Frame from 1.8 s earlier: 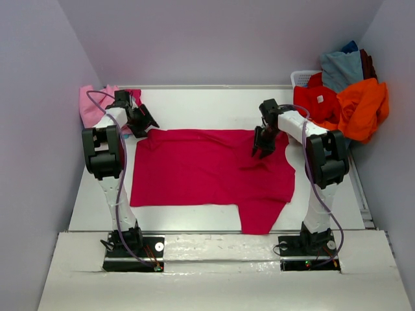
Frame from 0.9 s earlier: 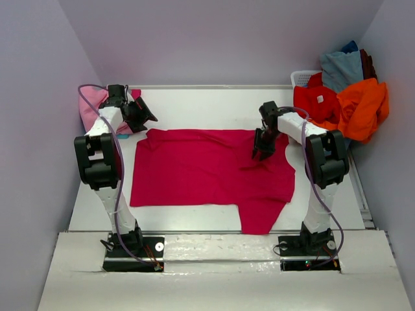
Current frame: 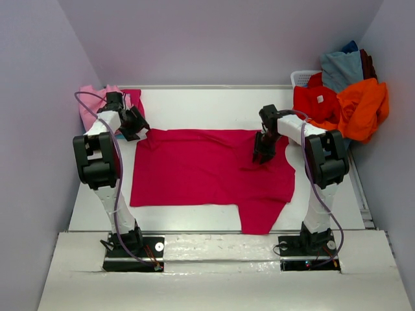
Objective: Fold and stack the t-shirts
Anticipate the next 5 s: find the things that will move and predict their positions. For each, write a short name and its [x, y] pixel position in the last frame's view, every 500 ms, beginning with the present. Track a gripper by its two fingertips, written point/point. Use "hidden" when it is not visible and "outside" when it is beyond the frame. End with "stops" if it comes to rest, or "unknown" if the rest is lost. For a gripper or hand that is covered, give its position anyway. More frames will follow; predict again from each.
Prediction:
left gripper: [150, 130]/[140, 139] [158, 130]/[148, 139] [159, 130]/[148, 139] [157, 131]/[150, 137] [156, 133]/[151, 137] [154, 134]/[152, 136] [153, 136]/[151, 138] [150, 137]/[149, 139] [150, 142]/[148, 144] [149, 153]/[147, 156] [150, 156]/[144, 160]
right gripper: [253, 162]/[260, 164] [254, 163]/[260, 165] [254, 163]/[260, 165] [254, 164]/[260, 166] [254, 164]/[260, 166] [254, 165]/[260, 167] [256, 167]/[263, 170] [259, 168]/[266, 170] [263, 167]/[269, 170] stops

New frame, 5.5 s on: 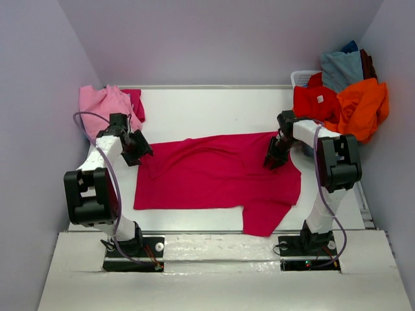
left gripper: [154, 155]/[141, 163] [154, 147]/[144, 155] [153, 131]/[143, 139] [149, 138]/[140, 147] [150, 141]/[142, 151] [151, 144]/[142, 153] [150, 144]/[142, 154] [151, 144]/[143, 154] stops

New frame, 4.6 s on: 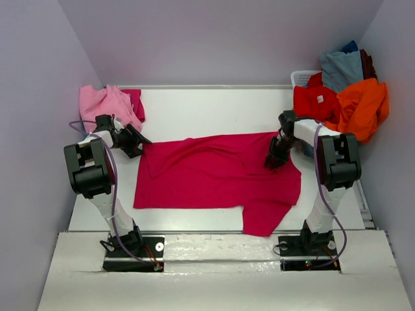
left gripper: [152, 143]/[144, 153] [152, 143]/[145, 152] [150, 146]/[146, 151] [148, 148]/[147, 150] [147, 143]/[146, 146] [146, 137]/[145, 139] [145, 133]/[143, 135] [144, 129]/[140, 137] [144, 127]/[138, 140] [146, 134]/[140, 146] [148, 139]/[141, 151]

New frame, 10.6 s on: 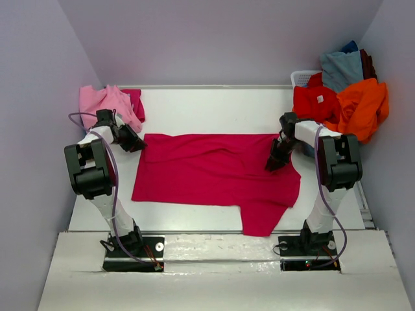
left gripper: [147, 145]/[145, 148] [147, 147]/[145, 149] [147, 148]/[145, 150] [147, 150]/[145, 152] [147, 149]/[145, 151] [144, 142]/[143, 144] [142, 140]/[141, 143] [142, 139]/[138, 144] [149, 131]/[138, 142] [161, 122]/[150, 131] [173, 123]/[163, 132]
right gripper: [265, 169]/[270, 172] [265, 169]/[270, 172] [265, 169]/[270, 172] [265, 169]/[270, 172] [265, 169]/[270, 172] [265, 169]/[270, 172] [265, 169]/[270, 172] [265, 169]/[270, 172] [266, 165]/[272, 168] [267, 154]/[276, 159] [265, 149]/[273, 154]

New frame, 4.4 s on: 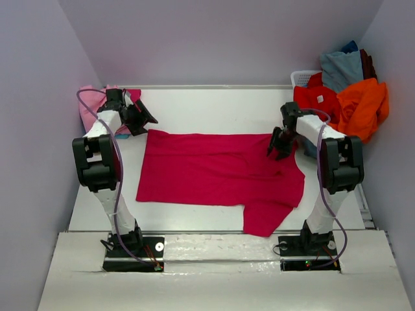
crimson t-shirt: [225, 174] [225, 174] [225, 174] [225, 174] [225, 174] [225, 174] [223, 172] [222, 172] [221, 169] stops
left gripper: [158, 122]/[147, 132] [172, 122]/[163, 131] [173, 128]/[164, 137] [174, 133]/[165, 142] [175, 135]/[166, 143] [173, 130]/[164, 138] [162, 126]/[153, 136] [159, 126]/[151, 136] [156, 127]/[148, 136] [147, 127]/[139, 137] [145, 122]/[135, 133]
right gripper: [267, 155]/[276, 160] [265, 149]/[274, 154] [264, 151]/[273, 155] [264, 152]/[272, 156] [264, 153]/[271, 156] [263, 153]/[271, 156] [262, 153]/[270, 156] [260, 151]/[268, 154] [257, 145]/[265, 148] [255, 140]/[262, 143] [256, 140]/[263, 143]

